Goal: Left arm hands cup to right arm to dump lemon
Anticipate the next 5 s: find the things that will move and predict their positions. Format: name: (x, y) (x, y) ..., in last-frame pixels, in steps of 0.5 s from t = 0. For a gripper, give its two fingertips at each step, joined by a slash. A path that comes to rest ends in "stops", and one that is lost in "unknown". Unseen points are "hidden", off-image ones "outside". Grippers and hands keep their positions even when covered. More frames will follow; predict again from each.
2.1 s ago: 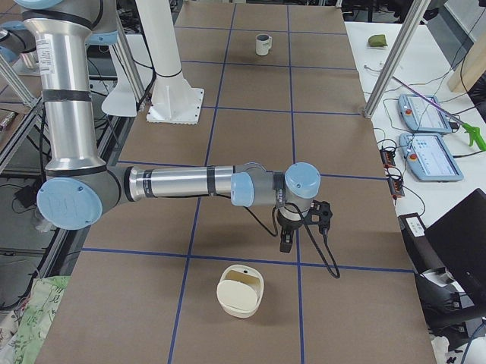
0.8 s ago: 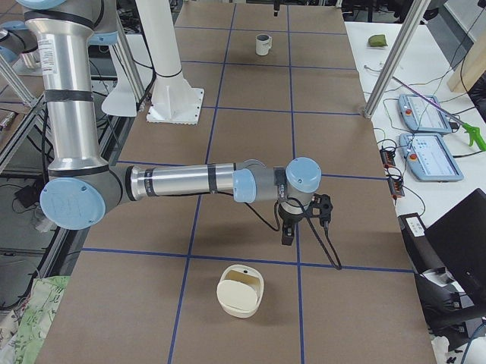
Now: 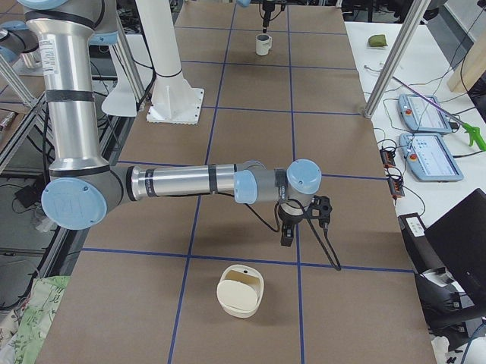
white mug: (263, 45) (263, 45) (267, 42) (271, 38) (275, 36) (280, 41) (284, 50) (287, 64) (288, 72) (286, 75) (283, 78)
robot's left gripper: (267, 28)/(264, 34) (264, 33)/(261, 39) (262, 38)/(260, 41) (264, 37)/(264, 37) (275, 30)/(275, 31) (281, 33)/(281, 33) (277, 47)/(278, 47) (282, 61)/(283, 62) (284, 67)/(284, 67) (280, 70)/(281, 71) (278, 71)/(279, 71)
robot's right gripper: (286, 216)/(284, 241) (285, 218)/(284, 243) (287, 220)/(287, 244) (289, 217)/(290, 241) (296, 201)/(297, 225) (295, 167)/(297, 189) (288, 135)/(294, 154) (276, 103)/(284, 120) (264, 86)/(273, 98) (266, 80)/(274, 90) (267, 79)/(275, 89)

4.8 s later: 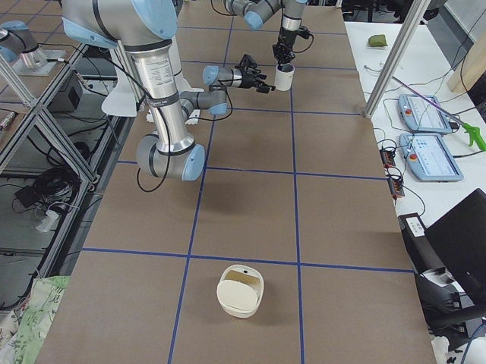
white mug: (284, 77) (282, 79) (279, 80) (278, 79) (276, 78) (275, 79) (273, 80) (271, 82) (273, 89) (277, 99) (281, 108)
robot's left gripper: (279, 71)/(279, 72) (278, 71)/(278, 71) (274, 73)/(275, 74) (272, 73)/(273, 74) (271, 72)/(271, 73) (269, 73)/(269, 73) (266, 74)/(267, 75) (265, 75)/(265, 76) (265, 73)/(267, 75) (270, 54)/(281, 60) (274, 50)/(285, 56)
robot's right gripper: (267, 79)/(275, 89) (268, 79)/(276, 89) (269, 79)/(276, 89) (269, 79)/(276, 89) (269, 78)/(276, 89) (270, 78)/(277, 89) (270, 78)/(277, 89) (270, 79)/(277, 89) (271, 80)/(277, 90) (272, 82)/(278, 91) (280, 102)/(286, 112)

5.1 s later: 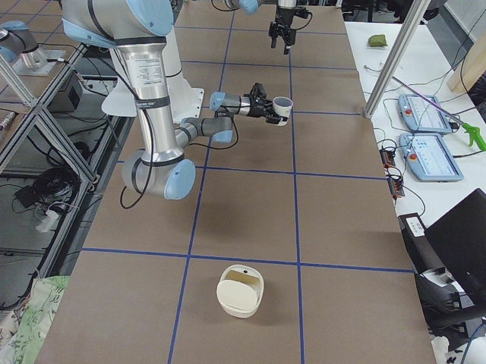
white mug: (282, 111) (282, 136) (271, 170) (259, 204) (250, 228) (245, 236) (240, 243) (244, 245) (248, 245) stops
robot's right gripper: (282, 110)/(287, 120) (283, 133)/(287, 148) (275, 167)/(278, 186) (266, 206)/(267, 228) (254, 217)/(253, 242) (250, 224)/(247, 246) (249, 232)/(244, 249) (252, 239)/(246, 249) (257, 243)/(250, 245) (259, 244)/(252, 239) (258, 250)/(251, 240)

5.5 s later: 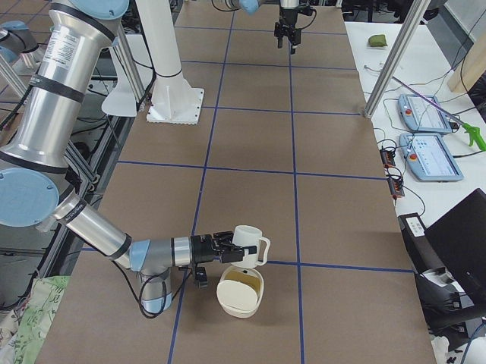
white mug: (248, 246) (266, 231) (292, 207) (315, 180) (319, 144) (304, 111) (296, 104) (289, 97) (285, 91) (285, 88) (285, 85)
robot's left gripper: (281, 50)/(292, 55) (280, 51)/(292, 56) (280, 51)/(291, 57) (281, 52)/(292, 58) (283, 52)/(294, 58) (285, 52)/(296, 59) (290, 54)/(300, 61) (292, 57)/(304, 64) (292, 62)/(302, 70) (281, 69)/(287, 78) (276, 74)/(281, 83)
robot's right gripper: (258, 249)/(251, 238) (277, 231)/(268, 226) (300, 210)/(289, 214) (326, 173)/(314, 187) (324, 136)/(318, 156) (305, 106)/(303, 123) (294, 99)/(294, 113) (288, 94)/(288, 105) (288, 91)/(287, 101) (289, 85)/(288, 96) (288, 82)/(288, 94)

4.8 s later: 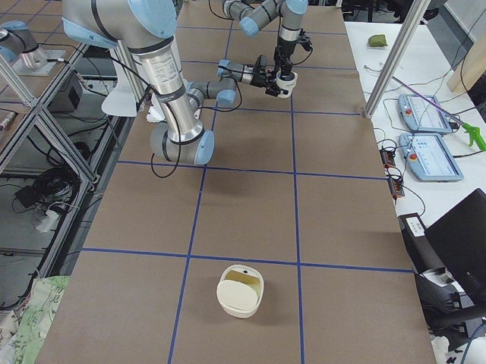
white mug: (286, 85) (285, 86) (285, 87) (285, 87) (285, 86) (286, 85) (288, 81) (291, 77) (292, 72) (288, 66) (284, 57)
robot's left gripper: (276, 74)/(281, 82) (277, 73)/(282, 81) (279, 73)/(284, 80) (280, 75)/(283, 80) (280, 76)/(282, 80) (280, 77)/(282, 79) (281, 77)/(281, 77) (283, 74)/(284, 74) (291, 62)/(291, 62) (288, 57)/(288, 58) (281, 48)/(281, 48)
robot's right gripper: (289, 82)/(288, 93) (288, 84)/(287, 95) (287, 85)/(287, 96) (287, 85)/(287, 96) (287, 85)/(287, 96) (287, 84)/(287, 96) (286, 84)/(286, 96) (281, 96)/(281, 108) (277, 102)/(277, 114) (286, 105)/(287, 119) (295, 118)/(298, 133)

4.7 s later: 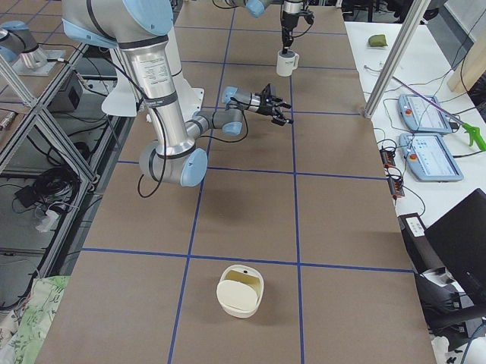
white mug: (286, 63) (282, 52) (277, 41) (273, 38) (271, 41) stops
robot's left gripper: (285, 54)/(285, 55) (280, 42)/(280, 42) (279, 30)/(279, 30) (273, 29)/(273, 29) (272, 28)/(271, 31) (280, 12)/(278, 19) outside/(284, 3) outside outside outside outside
robot's right gripper: (291, 109)/(293, 122) (297, 126)/(300, 141) (309, 143)/(314, 162) (313, 153)/(321, 174) (311, 157)/(320, 179) (304, 174)/(314, 196) (290, 193)/(302, 216) (275, 206)/(287, 229) (265, 213)/(276, 237) (273, 205)/(285, 229) (280, 201)/(291, 225)

